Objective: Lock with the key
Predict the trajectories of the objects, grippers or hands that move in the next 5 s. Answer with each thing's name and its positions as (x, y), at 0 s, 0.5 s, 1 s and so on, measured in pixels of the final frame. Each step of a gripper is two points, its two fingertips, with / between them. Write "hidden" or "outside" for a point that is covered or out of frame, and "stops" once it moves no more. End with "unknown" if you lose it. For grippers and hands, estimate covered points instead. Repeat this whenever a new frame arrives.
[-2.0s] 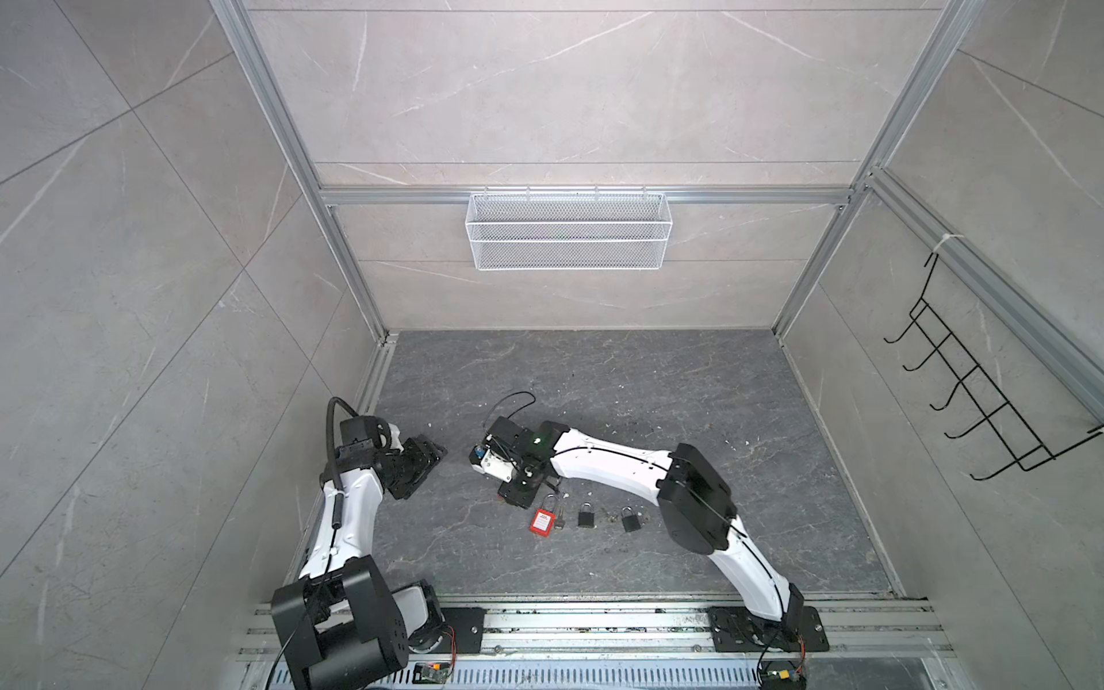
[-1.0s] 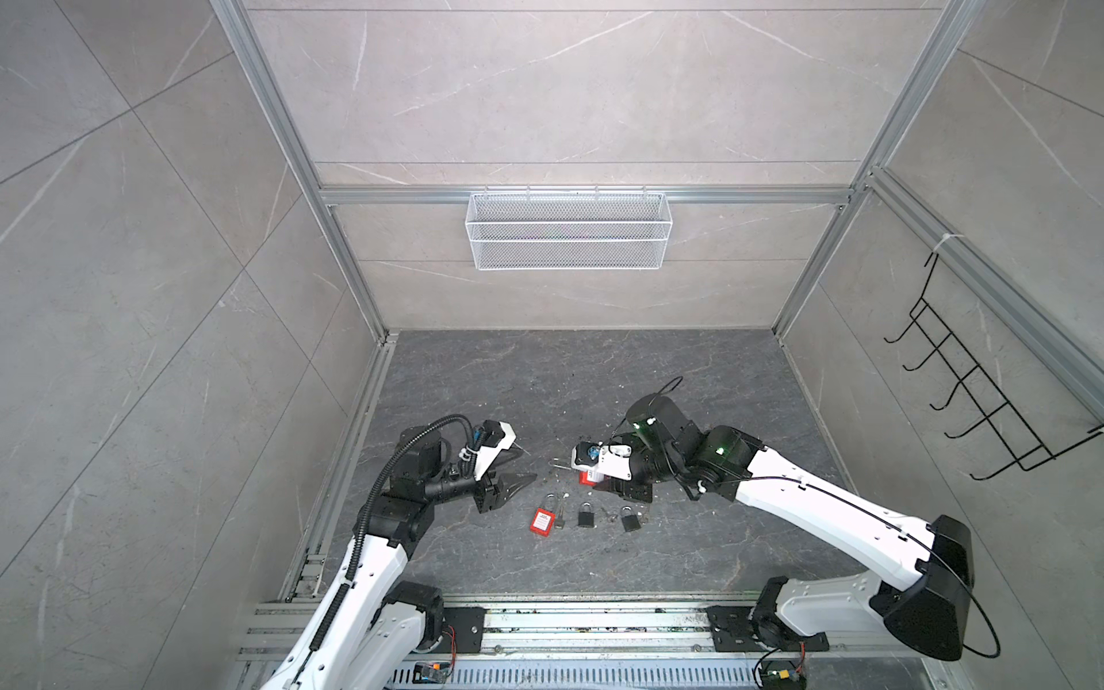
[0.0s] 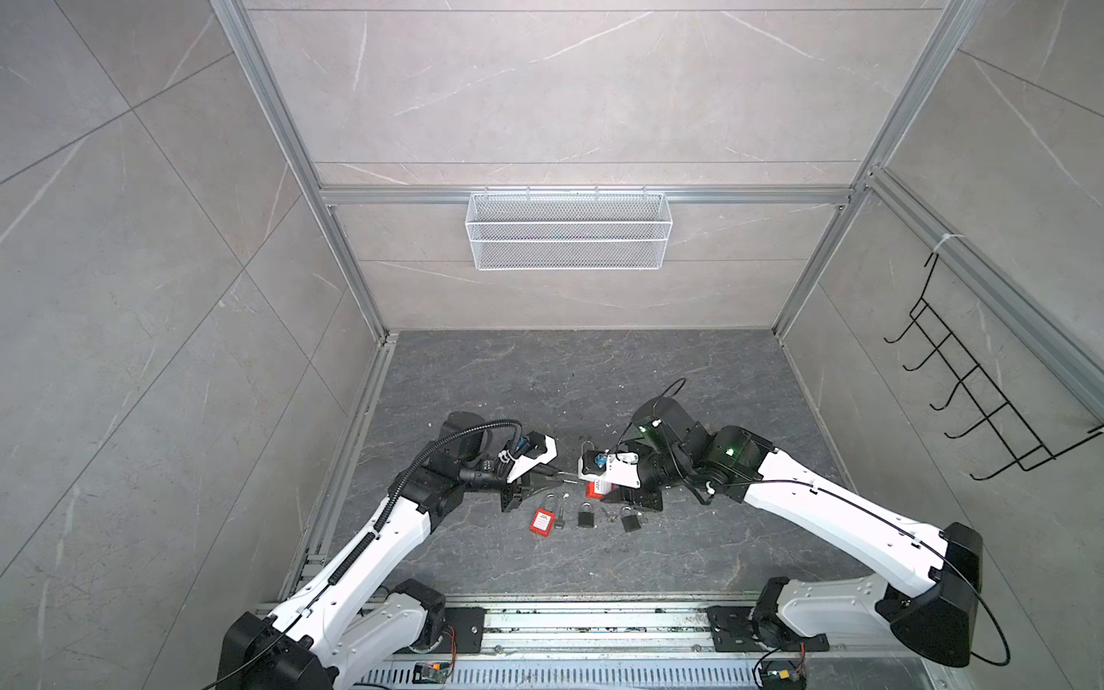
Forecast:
red padlock: (593, 488) (597, 490) (600, 492) (601, 495) (604, 499) (607, 495) (611, 497) stops
robot's left gripper: (560, 473)/(562, 483) (567, 481)/(567, 483) (567, 485)/(568, 487) (571, 495)/(571, 496) (581, 504)/(581, 506) stops
robot's right gripper: (603, 499)/(603, 478) (606, 501)/(604, 471) (615, 503)/(613, 478) (613, 501)/(611, 489) (614, 508)/(612, 497) (613, 506)/(609, 486) (648, 506)/(645, 481) (640, 508)/(638, 493) (637, 504)/(636, 488) (644, 511)/(641, 494) (638, 507)/(637, 505)

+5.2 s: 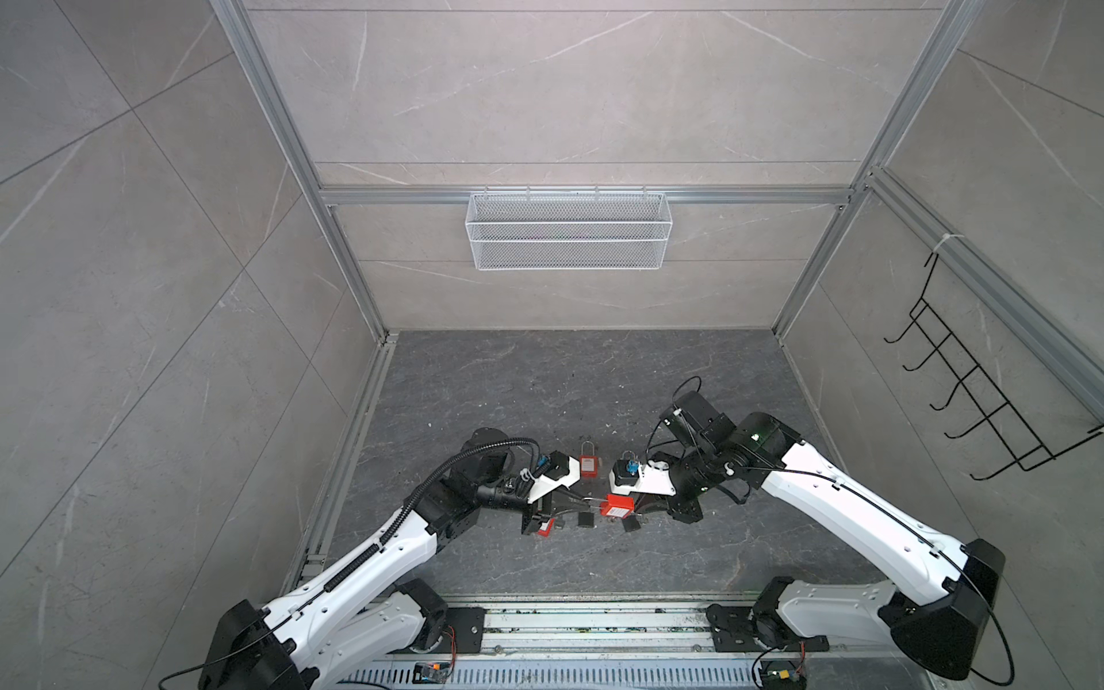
red padlock: (614, 505) (583, 481) (553, 466) (536, 480) (533, 482) (529, 478) (523, 473) (523, 473) (525, 475) (530, 474) (535, 473)
robot's left gripper: (587, 504)/(587, 505) (568, 480)/(568, 481) (534, 462)/(534, 463) (525, 475)/(525, 476) (525, 471)/(525, 472) (529, 453)/(530, 458) (510, 421)/(521, 436) (493, 455)/(513, 455) (510, 475)/(530, 467) (526, 476)/(545, 469) (463, 423)/(506, 429)
robot's right gripper: (638, 511)/(638, 510) (652, 506)/(652, 505) (634, 487)/(634, 487) (632, 490)/(633, 489) (619, 489)/(619, 488) (599, 486)/(599, 486) (572, 472)/(572, 472) (547, 476)/(547, 476) (544, 471)/(561, 470) (589, 445)/(608, 441) (694, 420)/(740, 415)

